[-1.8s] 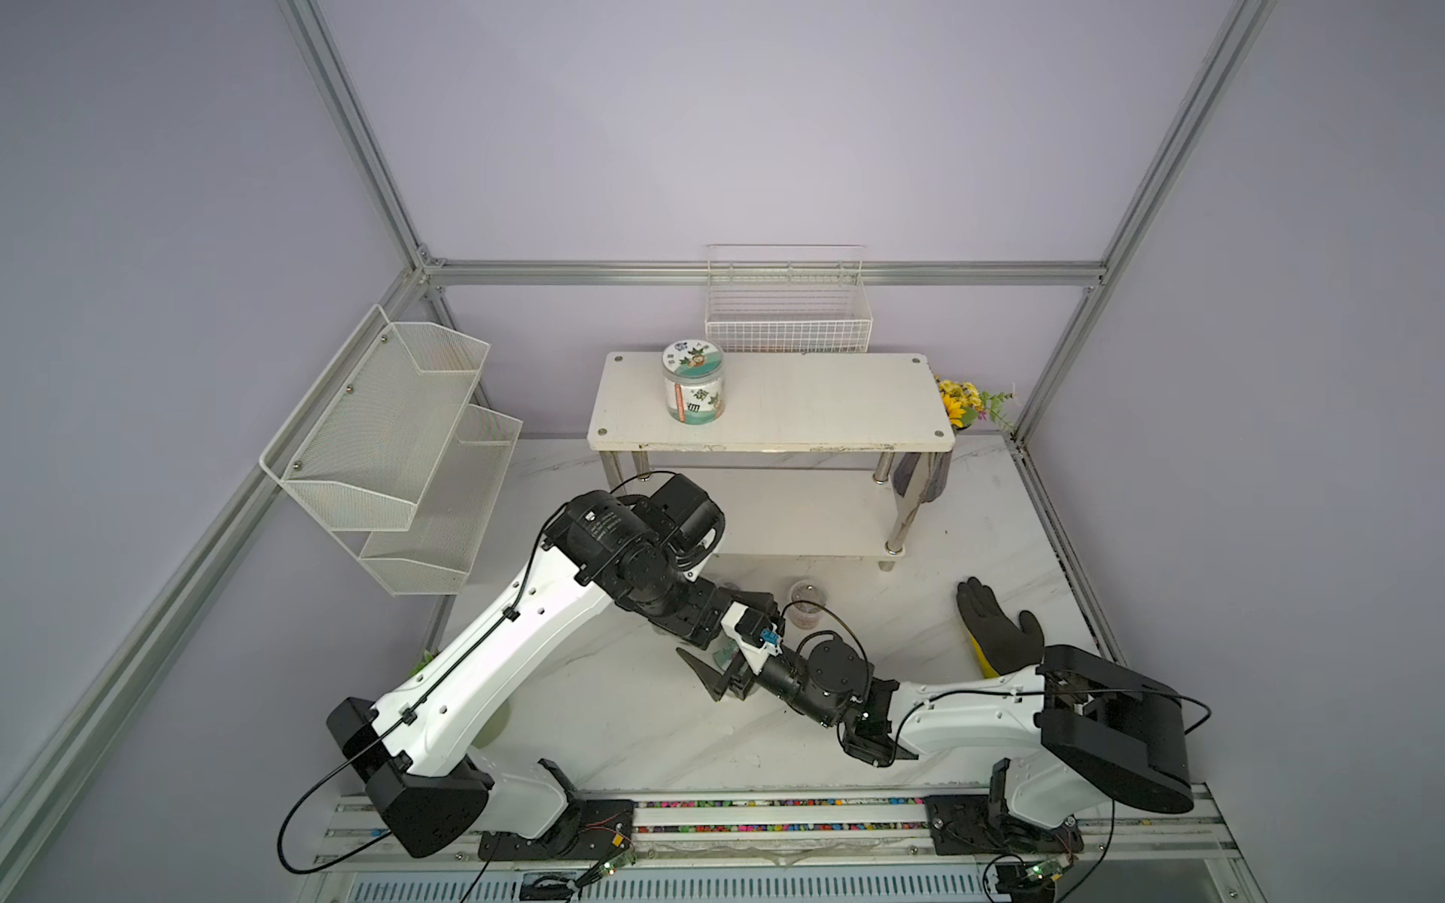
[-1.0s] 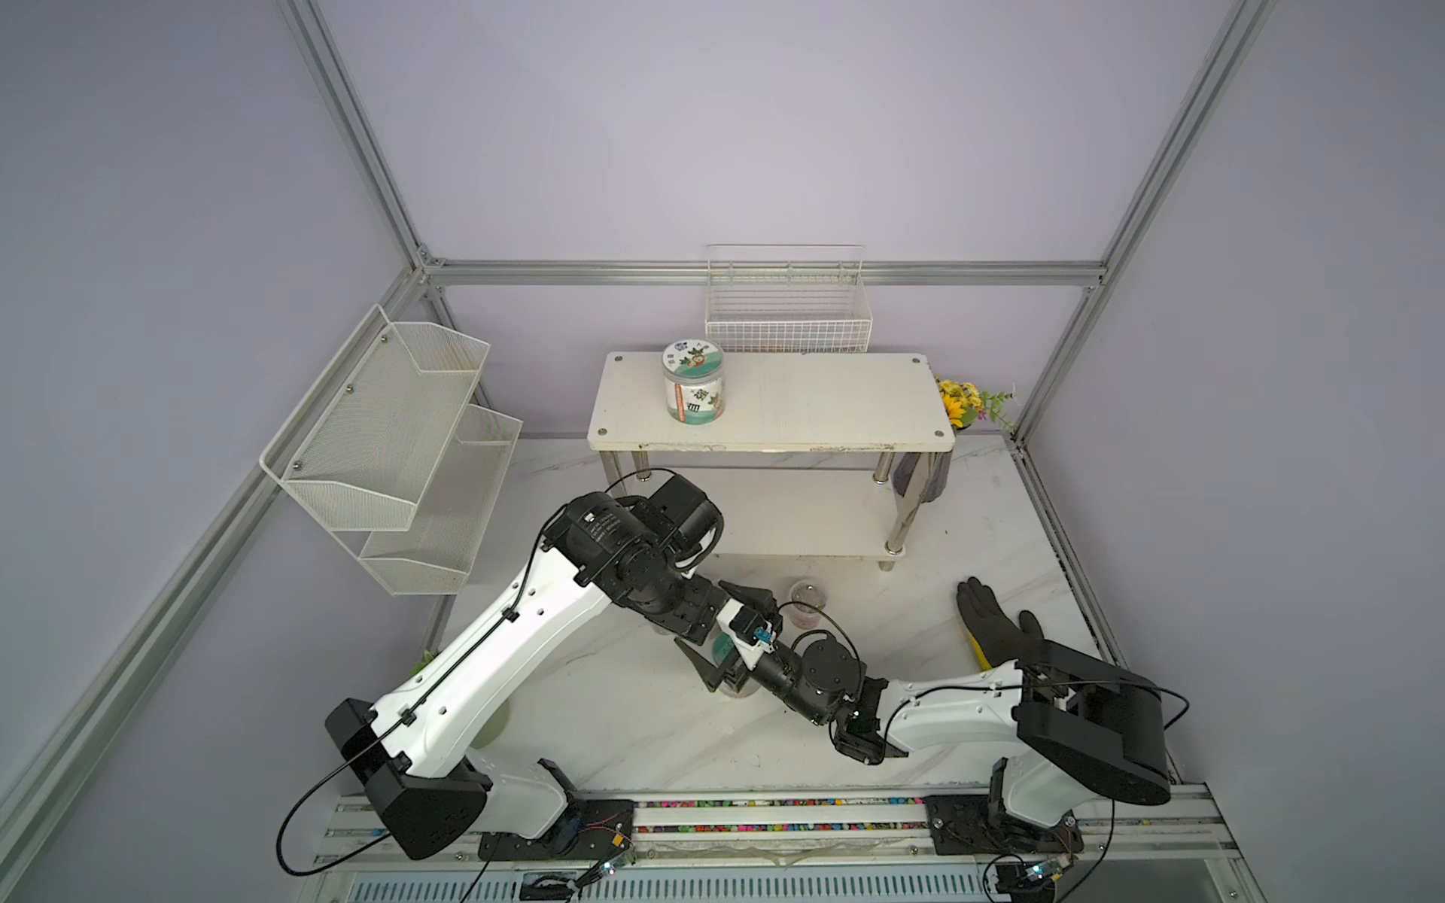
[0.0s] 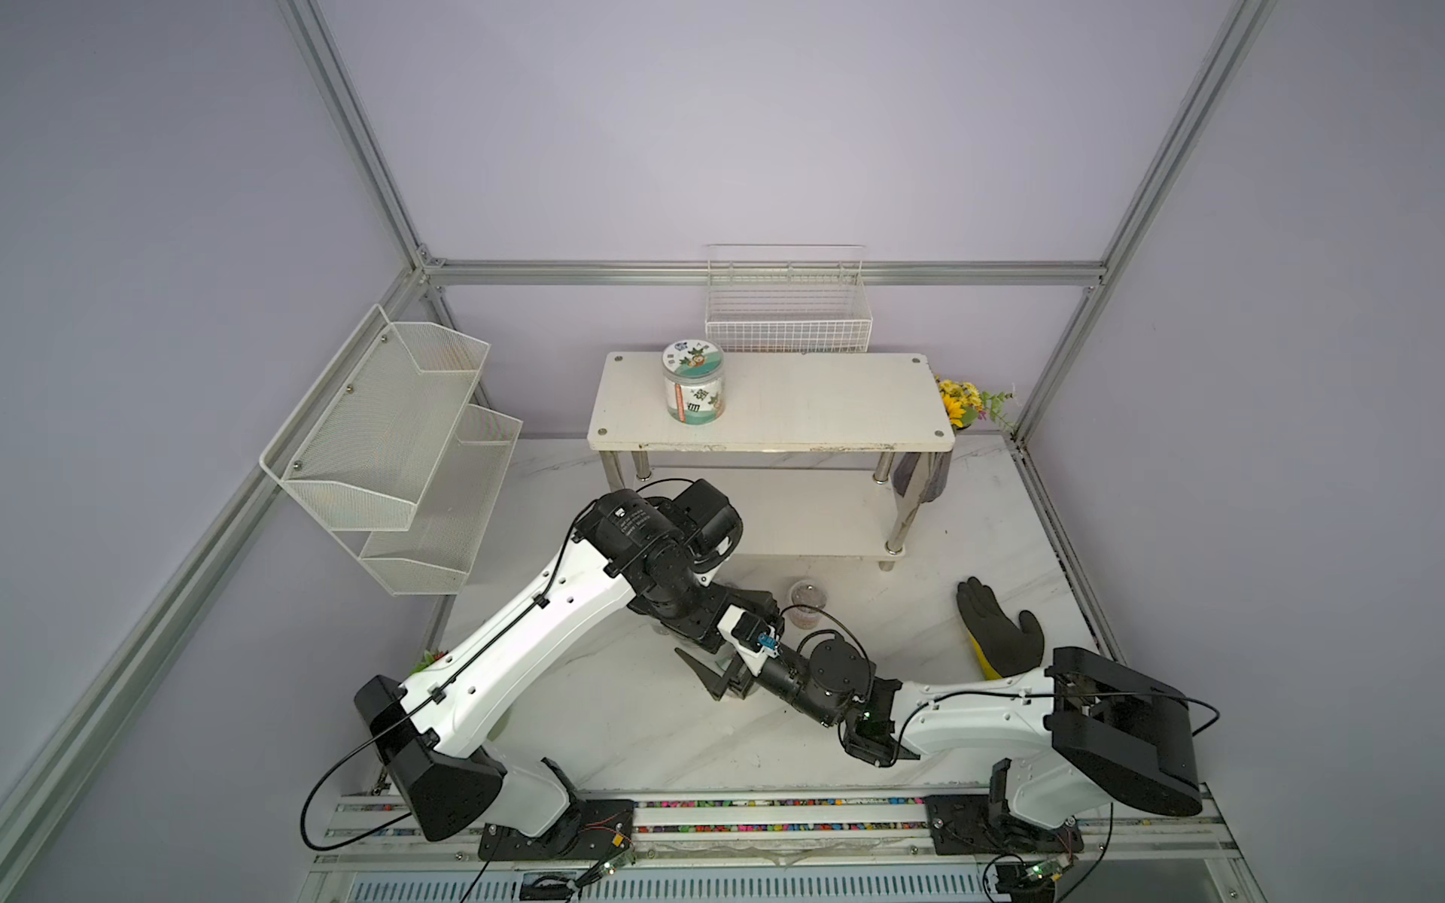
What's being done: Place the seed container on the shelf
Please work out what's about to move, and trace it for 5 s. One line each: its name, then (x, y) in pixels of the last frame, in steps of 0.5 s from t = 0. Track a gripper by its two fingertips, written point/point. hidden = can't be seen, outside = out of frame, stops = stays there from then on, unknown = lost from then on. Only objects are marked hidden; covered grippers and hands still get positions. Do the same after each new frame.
seed container with sunflower lid: (727, 639) (723, 636) (719, 632) (716, 630) (717, 629) (722, 629) (728, 633) (730, 633) (739, 624) (756, 605) (774, 555)
robot's left gripper: (673, 613)/(724, 639) (672, 612)/(722, 639) (671, 612)/(722, 639) (671, 612)/(722, 638) (670, 610)/(723, 637) (670, 602)/(728, 632) (672, 600)/(731, 631) (666, 590)/(726, 621) (644, 575)/(708, 605) (585, 546)/(659, 566) (575, 542)/(649, 554)
robot's right gripper: (676, 653)/(716, 592) (671, 647)/(713, 586) (670, 637)/(709, 580) (670, 635)/(707, 581) (671, 634)/(707, 580) (675, 636)/(712, 581) (682, 642)/(717, 586) (690, 647)/(724, 592) (699, 640)/(735, 585) (729, 623)/(769, 564) (740, 571)/(789, 514)

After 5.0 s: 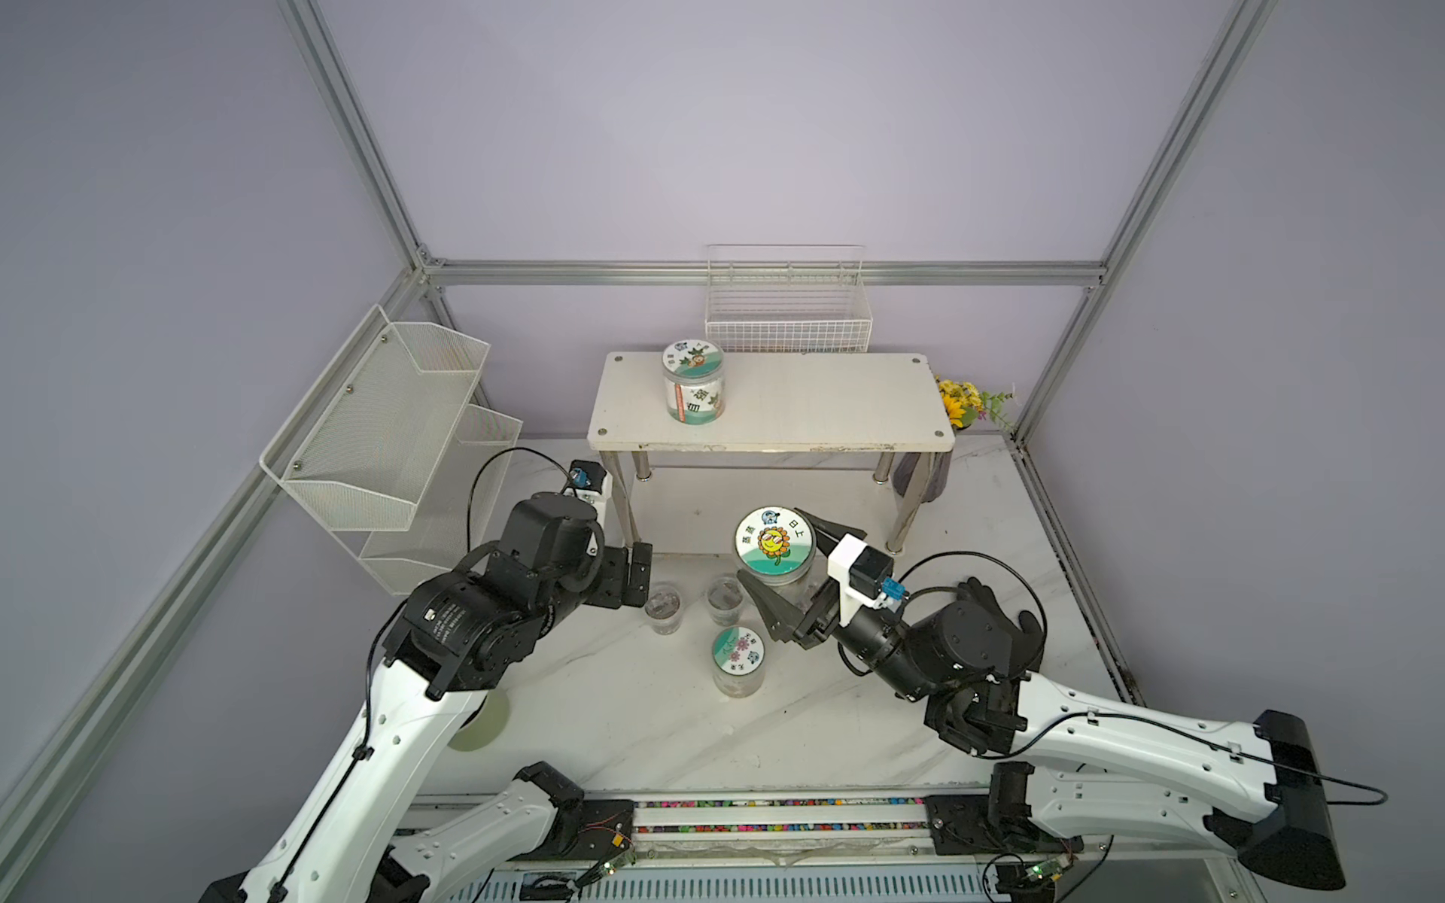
seed container with sunflower lid: (774, 555) (799, 485) (799, 438) (799, 391) (795, 380) stops
robot's right gripper: (740, 571)/(789, 514) (762, 495)/(819, 451) (778, 427)/(837, 394) (768, 381)/(823, 357) (762, 371)/(814, 348) stops

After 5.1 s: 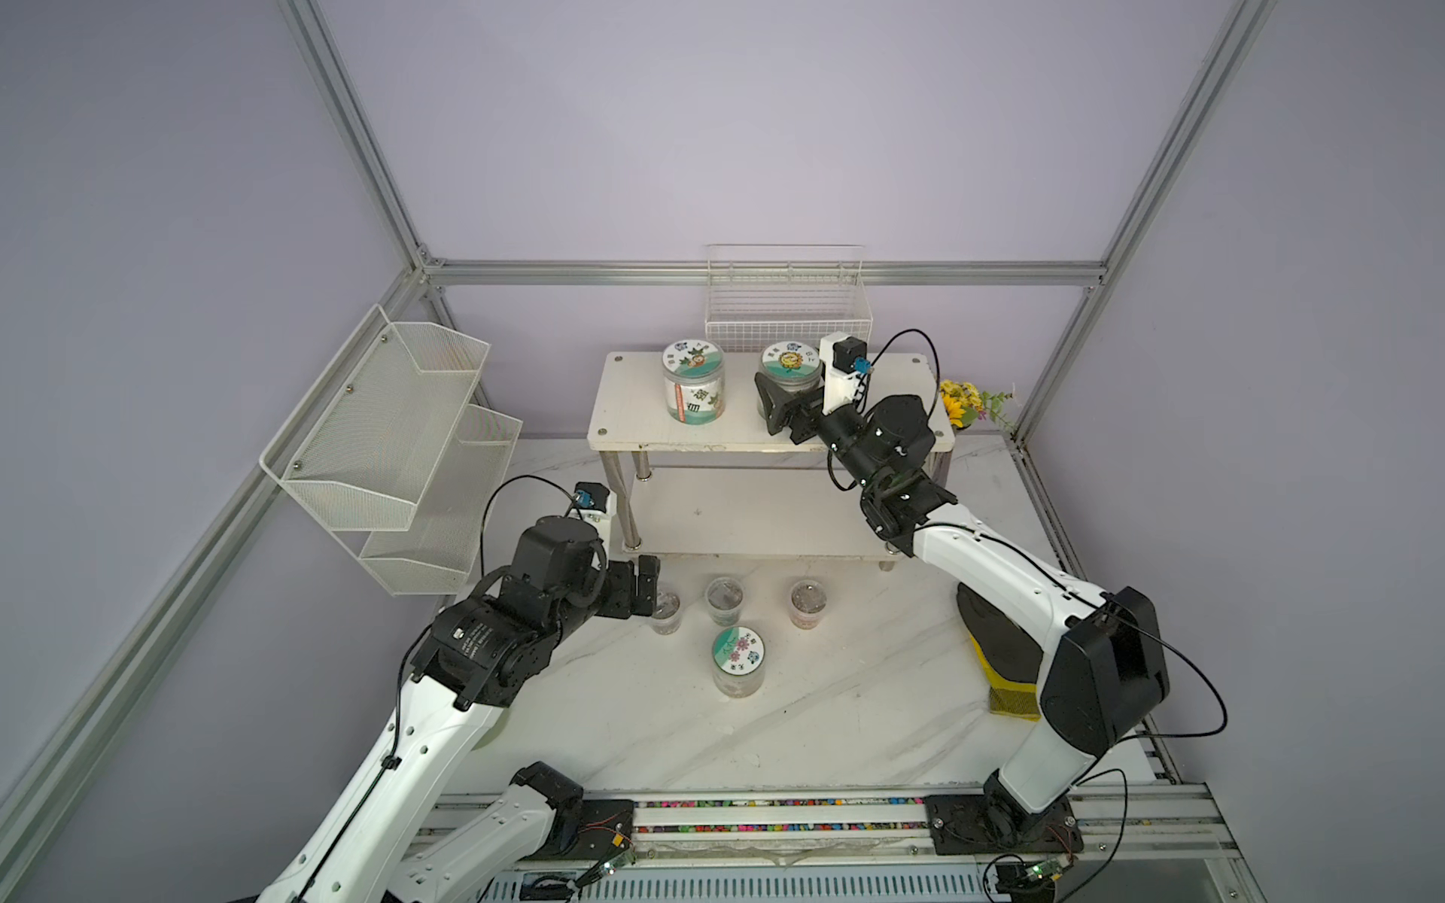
robot's left gripper: (590, 557)/(658, 565) (590, 557)/(659, 565) (590, 558)/(658, 566) (580, 564)/(650, 571) (569, 581)/(637, 587) (624, 610)/(680, 622) (688, 633)/(747, 654) (708, 643)/(766, 663) (712, 643)/(769, 665) (710, 651)/(763, 672) (714, 654)/(762, 674)
robot's right gripper: (758, 375)/(812, 352) (762, 388)/(816, 364) (783, 402)/(839, 376) (827, 451)/(886, 419) (809, 587)/(854, 536) (794, 666)/(834, 622) (798, 689)/(843, 653) (801, 702)/(846, 666) (801, 707)/(846, 671) (797, 717)/(841, 678) (796, 718)/(839, 679)

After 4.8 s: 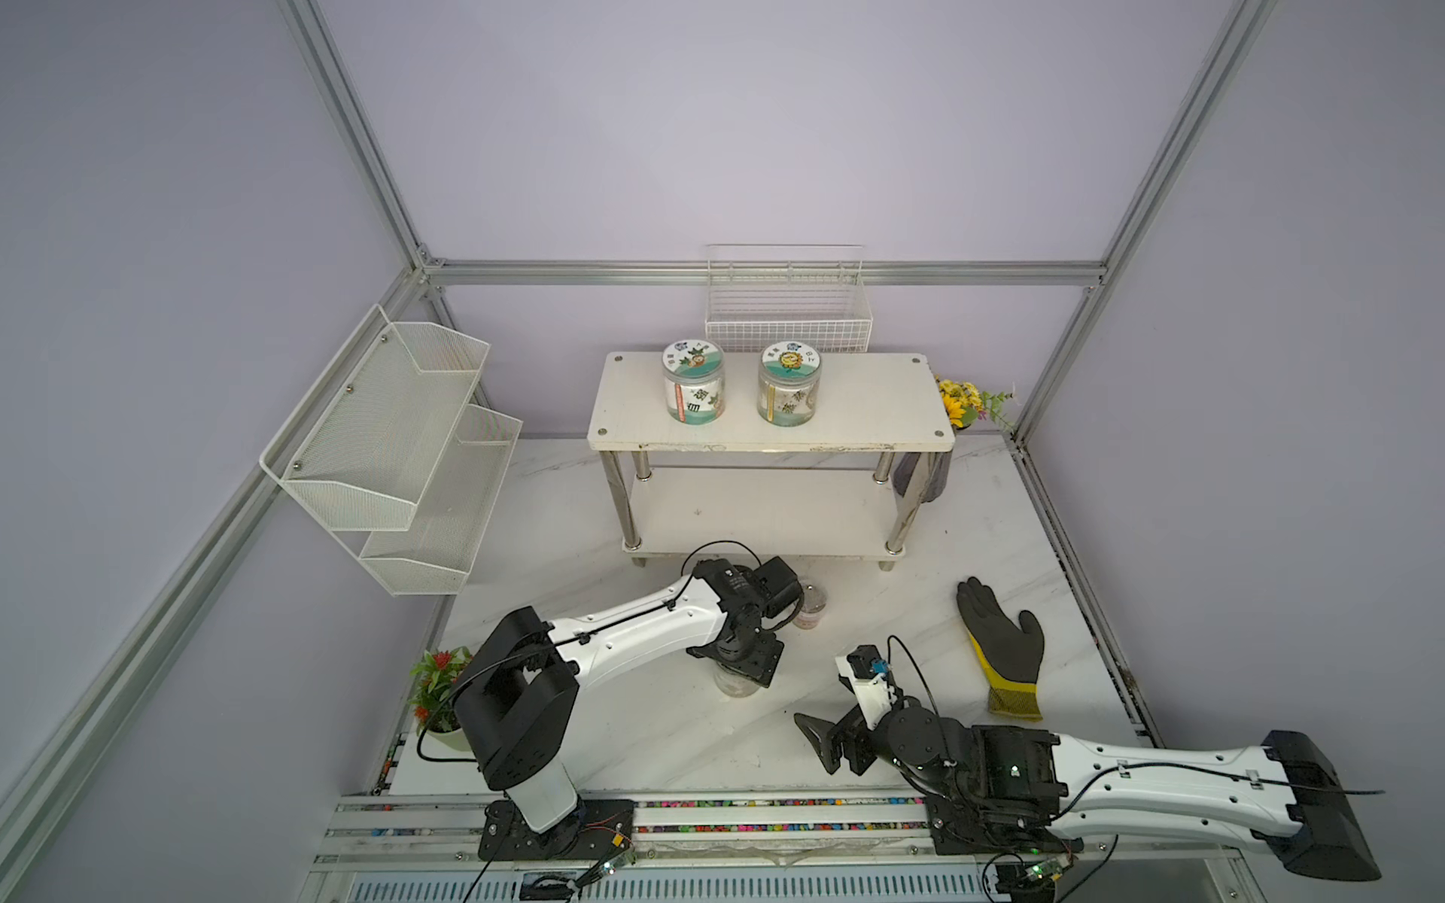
seed container with pink flower lid: (738, 661) (746, 660) (751, 659) (750, 670) (755, 677) (761, 680) stops
robot's left gripper: (714, 653)/(762, 673) (722, 653)/(769, 676) (725, 632)/(769, 666) (716, 643)/(751, 690) (723, 649)/(754, 700) (728, 655)/(757, 707) stops
robot's right gripper: (796, 717)/(840, 678) (788, 723)/(829, 678) (765, 721)/(805, 666) (771, 735)/(802, 665) (764, 747)/(791, 672) (744, 720)/(779, 651) (729, 705)/(766, 640) (725, 698)/(763, 634) stops

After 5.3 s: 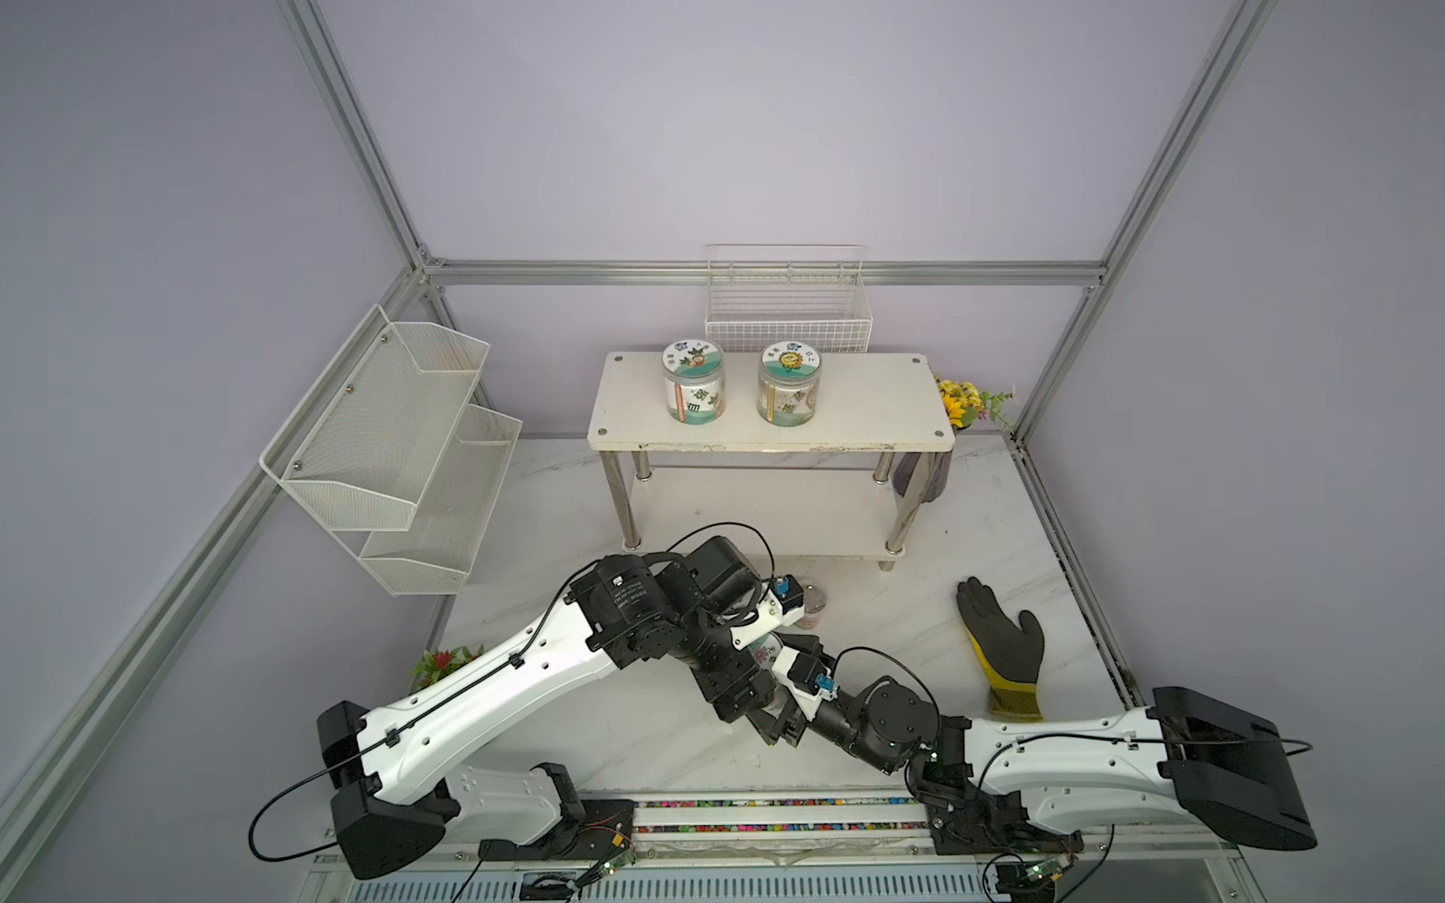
seed container with pink flower lid: (768, 682) (768, 682) (768, 680) (768, 675) (771, 667) (781, 656) (794, 618) (827, 540) (850, 483) (867, 439) (883, 401)
robot's left gripper: (738, 648)/(769, 705) (737, 646)/(772, 709) (734, 636)/(770, 699) (726, 627)/(766, 689) (705, 605)/(750, 666) (649, 559)/(710, 611) (629, 553)/(696, 595) (628, 548)/(698, 584) (625, 547)/(695, 581) stops
robot's right gripper: (727, 690)/(761, 633) (727, 691)/(760, 634) (729, 690)/(762, 633) (732, 687)/(765, 630) (737, 686)/(771, 629) (751, 681)/(786, 626) (753, 643)/(794, 589) (783, 550)/(836, 509) (825, 459)/(883, 432) (841, 417)/(897, 396) (850, 396)/(903, 378)

